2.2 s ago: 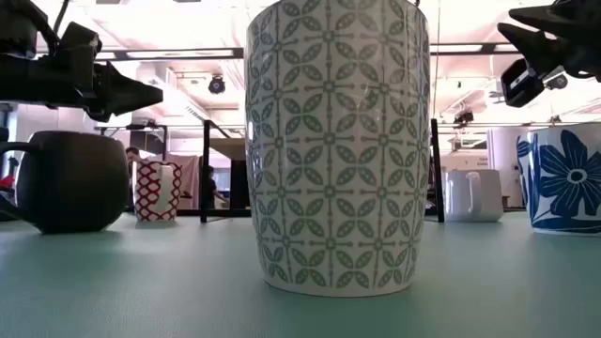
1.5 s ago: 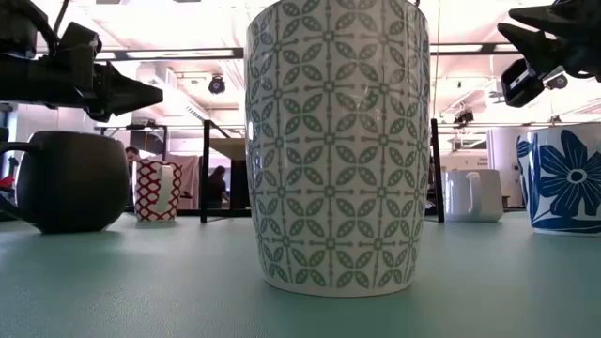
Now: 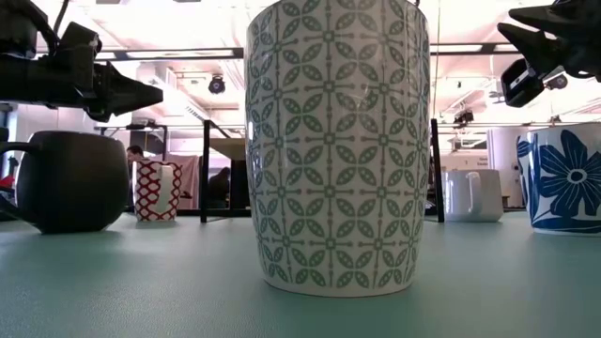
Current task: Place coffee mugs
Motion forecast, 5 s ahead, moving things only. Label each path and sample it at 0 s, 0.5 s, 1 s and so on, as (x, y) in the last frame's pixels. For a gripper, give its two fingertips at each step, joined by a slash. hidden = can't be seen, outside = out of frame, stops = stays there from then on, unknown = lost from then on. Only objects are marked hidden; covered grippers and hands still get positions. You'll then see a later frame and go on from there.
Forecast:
robot's right gripper: (500, 64)/(493, 71) (500, 64)/(493, 71) (500, 64)/(493, 71) (500, 64)/(493, 71) (500, 64)/(493, 71) (500, 64)/(493, 71) (495, 65)/(489, 71) (493, 66)/(487, 72) (487, 54)/(482, 61) (477, 52)/(474, 59) (472, 51)/(471, 55)

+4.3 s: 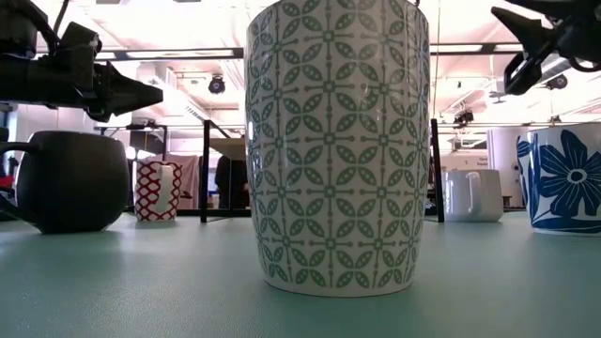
white mug: (473, 195) (473, 195) (473, 195) (473, 195) (473, 195) (473, 195) (473, 195) (473, 195) (473, 195) (469, 187) (465, 178)
robot's right gripper: (487, 41)/(482, 48) (474, 36)/(473, 41) (476, 73)/(477, 77) (484, 104)/(492, 111) (492, 130)/(504, 136) (486, 154)/(497, 154) (487, 168)/(496, 167) (488, 181)/(492, 177) (485, 195)/(487, 191) (481, 198)/(481, 198) (490, 185)/(490, 185)

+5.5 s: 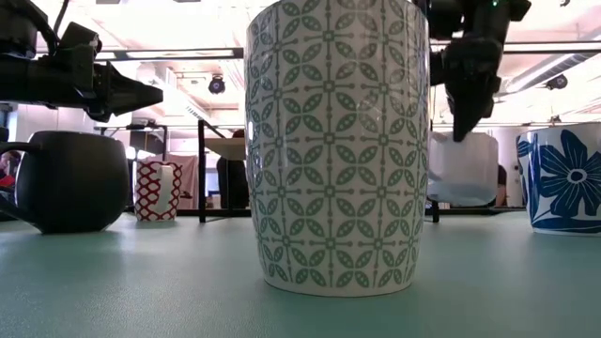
white mug: (461, 169) (449, 171) (438, 173) (428, 176) (428, 182) (428, 188) (428, 192) (428, 192) (429, 192) (428, 188) (421, 178)
robot's right gripper: (452, 160)/(452, 160) (432, 172)/(432, 172) (433, 184)/(433, 184) (426, 171)/(426, 171) (424, 185)/(423, 185) (416, 169)/(416, 175) (387, 166)/(397, 171) (386, 178)/(395, 182) (387, 191)/(394, 194) (400, 221)/(400, 221) (420, 195)/(420, 195)

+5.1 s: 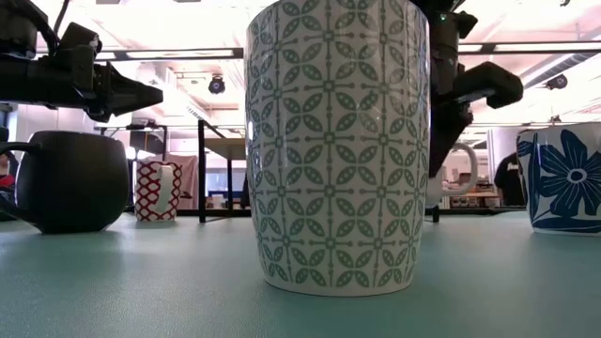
white mug: (420, 176) (418, 184) (417, 192) (417, 192) (419, 192) (407, 186) (396, 188) hidden hidden hidden (419, 161)
robot's right gripper: (420, 198)/(419, 198) (423, 198)/(413, 199) (389, 164)/(392, 171) (368, 171)/(375, 175) (369, 187)/(374, 190) (381, 189)/(381, 189) (403, 190)/(400, 190) (385, 159)/(383, 163) (371, 164)/(375, 170) (377, 196)/(379, 198) (399, 154)/(399, 154)

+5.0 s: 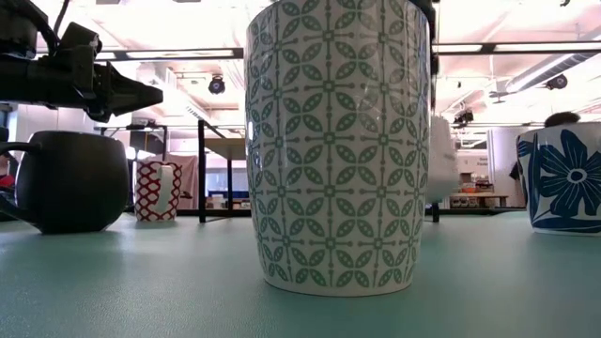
robot's right gripper: (399, 154)/(399, 154) (372, 92)/(372, 93) (370, 103)/(370, 103) (371, 123)/(371, 123) (375, 123)/(375, 123) (378, 119)/(378, 119) (375, 111)/(375, 112) (378, 111)/(379, 112) (379, 118)/(379, 119) (376, 127)/(376, 127) (374, 129)/(374, 129)

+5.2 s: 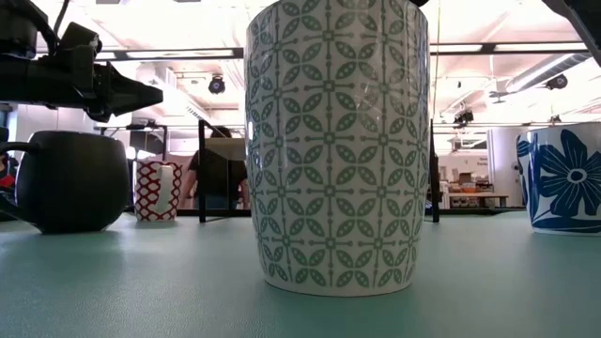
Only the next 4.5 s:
robot's right gripper: (374, 129)/(374, 129) (373, 130)/(373, 130) (375, 126)/(375, 126) (374, 126)/(374, 126) (374, 126)/(375, 126) (372, 124)/(373, 125) (367, 101)/(370, 104) (353, 87)/(357, 91) (356, 115)/(354, 119) (337, 155)/(342, 160)

